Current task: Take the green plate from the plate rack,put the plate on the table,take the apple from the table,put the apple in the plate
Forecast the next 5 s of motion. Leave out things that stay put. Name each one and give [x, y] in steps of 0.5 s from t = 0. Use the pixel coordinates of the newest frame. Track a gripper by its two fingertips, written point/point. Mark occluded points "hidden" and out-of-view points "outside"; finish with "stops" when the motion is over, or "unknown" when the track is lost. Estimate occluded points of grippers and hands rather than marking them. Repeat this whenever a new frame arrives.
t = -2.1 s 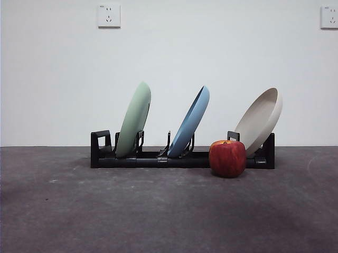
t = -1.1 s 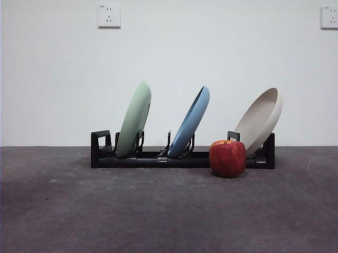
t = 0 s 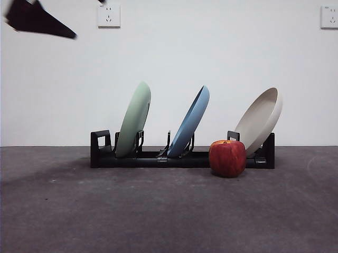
green plate: [134, 120] [134, 120] [134, 120] [133, 119] [133, 111] [130, 55] [122, 60] [138, 147] [153, 187] stops
left gripper: [76, 37]/[104, 3] [122, 81]/[151, 65] [131, 105]/[157, 95] [141, 97]/[147, 98] [140, 85]/[145, 86] [136, 24]/[141, 25] [135, 42]/[138, 45] [147, 148]/[149, 157] [157, 189]/[163, 208] [150, 101]/[166, 122] outside

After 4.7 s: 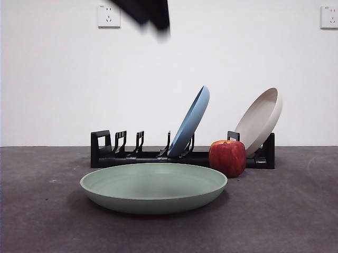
red apple: [228, 159] [228, 159] [228, 159] [228, 159] [229, 159] [195, 116] [155, 157] [147, 171] [143, 171] stops
right gripper: outside [237, 65]/[279, 84] [217, 120]/[259, 128] [204, 153]/[245, 155] [212, 157]/[246, 156] [175, 113]/[214, 117] [132, 157]/[178, 154] [120, 176]/[171, 171] [155, 102]/[211, 114] [293, 47]/[337, 66] outside

